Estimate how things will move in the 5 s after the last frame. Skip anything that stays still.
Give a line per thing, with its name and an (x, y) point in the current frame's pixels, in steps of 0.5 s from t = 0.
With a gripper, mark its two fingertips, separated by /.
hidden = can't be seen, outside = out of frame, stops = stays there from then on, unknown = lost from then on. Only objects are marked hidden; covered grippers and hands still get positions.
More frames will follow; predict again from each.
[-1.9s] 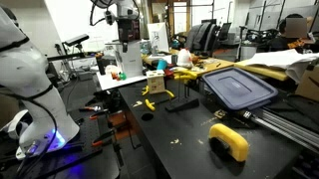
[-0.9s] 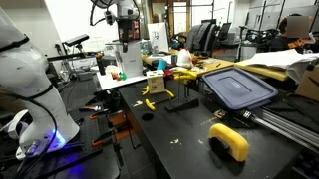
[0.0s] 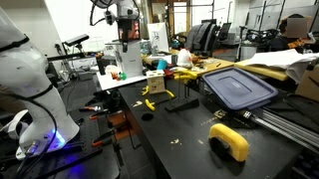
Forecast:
gripper: (126, 51)/(125, 52) (129, 53)/(128, 53) (137, 59)/(134, 58) (140, 66)/(136, 64) (143, 70)/(138, 68) (145, 75)/(140, 72) (144, 74)/(140, 70) (141, 76)/(137, 72) (143, 76)/(140, 72) (146, 80)/(144, 76) (151, 79)/(149, 76)

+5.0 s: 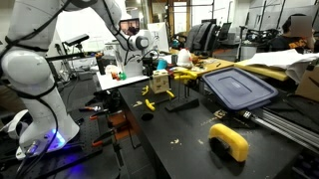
gripper: (151, 79)/(149, 76) (155, 78)/(151, 76) (154, 75)/(149, 73) (150, 72)/(144, 71) (150, 76)/(143, 75) (152, 84)/(144, 83) (153, 86)/(144, 85) (153, 88)/(145, 87) (153, 88)/(144, 87) (148, 92)/(139, 91) (145, 95)/(136, 94)

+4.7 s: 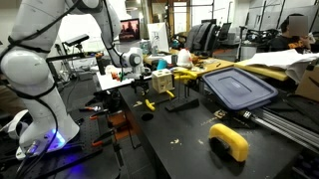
yellow T-handle hex key: (145, 92) (145, 92) (145, 92) (144, 92) (144, 92) (143, 92) (142, 92) (142, 92) (142, 89) (143, 81) (142, 68)
gripper: (146, 94)/(137, 93) (145, 95)/(136, 94) (148, 95)/(138, 94) (150, 94)/(140, 93) (149, 93)/(139, 91) (147, 95)/(140, 94) (144, 94)/(141, 94) (143, 94)/(141, 94) (140, 92)/(138, 91) (142, 84)/(141, 84) (140, 69)/(139, 70)

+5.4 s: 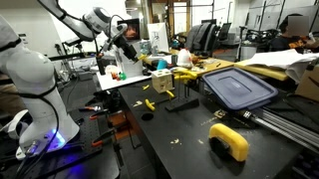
yellow T-handle hex key: (141, 59) (139, 54) (139, 52) (143, 56) (147, 60) (150, 64) (151, 66) (152, 66) (154, 66) (159, 66) (162, 65)
gripper: (138, 61)/(137, 62) (139, 56)/(138, 56) (140, 52)/(138, 53) (140, 55)/(139, 55) (145, 64)/(143, 63) (151, 68)/(150, 67) (152, 70)/(151, 69) (153, 69)/(152, 68) (154, 69)/(153, 68) (160, 69)/(159, 68) (164, 68)/(163, 68)

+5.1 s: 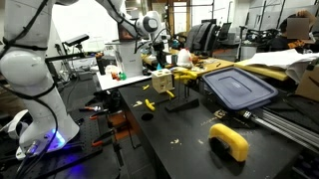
yellow T-handle hex key: (162, 65) (162, 67) (161, 69) (161, 71) (159, 73) stops
gripper: (164, 68)/(163, 68) (160, 70)/(159, 70) (163, 72)/(162, 72) (161, 73)/(160, 72) (160, 75)/(159, 74) (158, 75)/(157, 74) (157, 75)/(156, 74) (156, 75)/(155, 74) (157, 75)/(154, 72) (159, 66)/(155, 63) (157, 56)/(152, 54)

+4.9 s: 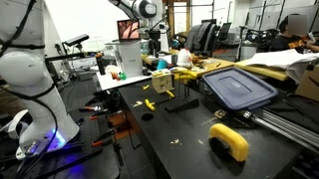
gripper: (157, 58)/(152, 55) (157, 50)/(151, 48) (155, 51)/(150, 49) (151, 59)/(151, 55) (153, 64)/(157, 60) (156, 69)/(163, 65) (154, 73)/(161, 69) stops

